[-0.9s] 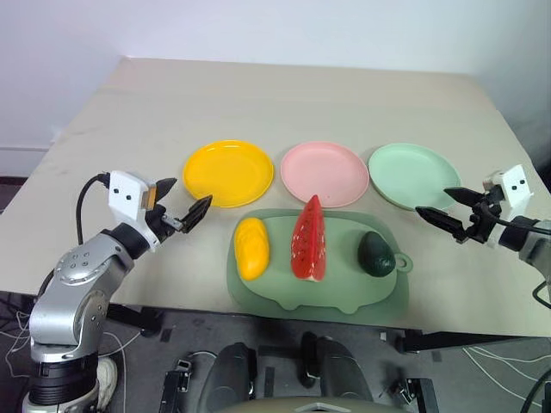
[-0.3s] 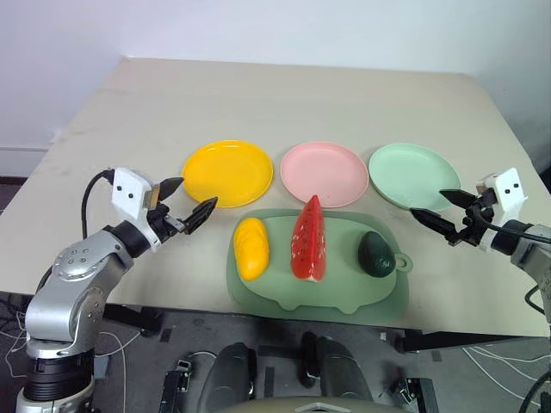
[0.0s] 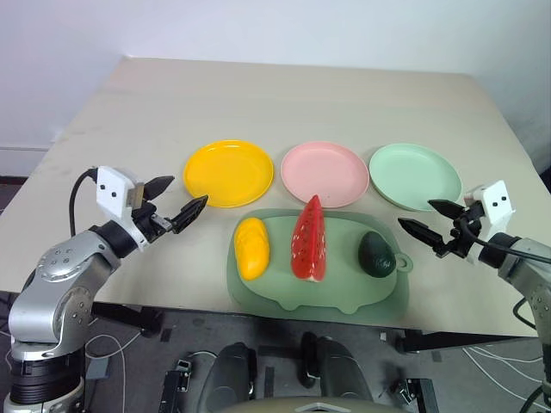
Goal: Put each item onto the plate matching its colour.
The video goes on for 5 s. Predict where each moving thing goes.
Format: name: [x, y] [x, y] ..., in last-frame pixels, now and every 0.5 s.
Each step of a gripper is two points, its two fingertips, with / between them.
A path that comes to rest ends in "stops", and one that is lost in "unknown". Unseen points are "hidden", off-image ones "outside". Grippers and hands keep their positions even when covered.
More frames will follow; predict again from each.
dark green avocado: [376, 254] [376, 254] [376, 254] [376, 254] [375, 252] [392, 211] [417, 177] [424, 176] [423, 173] [427, 174] hidden
red watermelon slice: [308, 240] [308, 240] [308, 240] [308, 240] [308, 240] [308, 240] [305, 241] [304, 242] [304, 242] [330, 249] [338, 188]
left gripper: [175, 177]/[208, 195] [181, 176]/[213, 193] [194, 177]/[225, 193] [201, 180]/[230, 197] [199, 182]/[229, 198] [191, 182]/[222, 198] [186, 177]/[219, 194] [170, 184]/[207, 199] [190, 170]/[223, 186] [193, 180]/[226, 194] [188, 179]/[221, 194]
right gripper: [398, 219]/[427, 201] [406, 209]/[439, 189] [397, 231]/[429, 208] [372, 253]/[402, 233] [355, 261]/[383, 239] [375, 224]/[400, 201] [401, 188]/[416, 165] [405, 162]/[433, 140] [302, 218]/[328, 197] [314, 249]/[332, 223] [324, 190]/[342, 163]

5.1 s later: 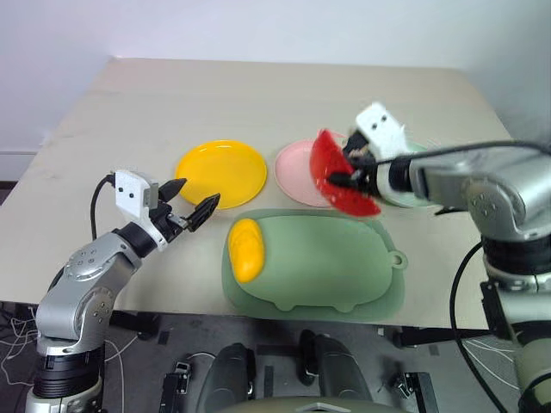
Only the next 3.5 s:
red watermelon slice: [339, 176] [324, 164] stops
yellow mango: [246, 250] [243, 252] [246, 250] [246, 250] [247, 241] [245, 218] [228, 186] [220, 176]
left gripper: [187, 179]/[220, 194] [179, 177]/[214, 194] [198, 195]/[235, 213] [234, 224]/[270, 234] [233, 230]/[265, 242] [232, 213]/[263, 221] [215, 179]/[247, 188] [201, 152]/[235, 163]
right gripper: [326, 178]/[344, 151] [313, 170]/[325, 146] [323, 134]/[348, 98] [331, 169]/[352, 132] [330, 186]/[351, 150] [334, 205]/[356, 172] [333, 222]/[356, 192] [337, 226]/[361, 198]

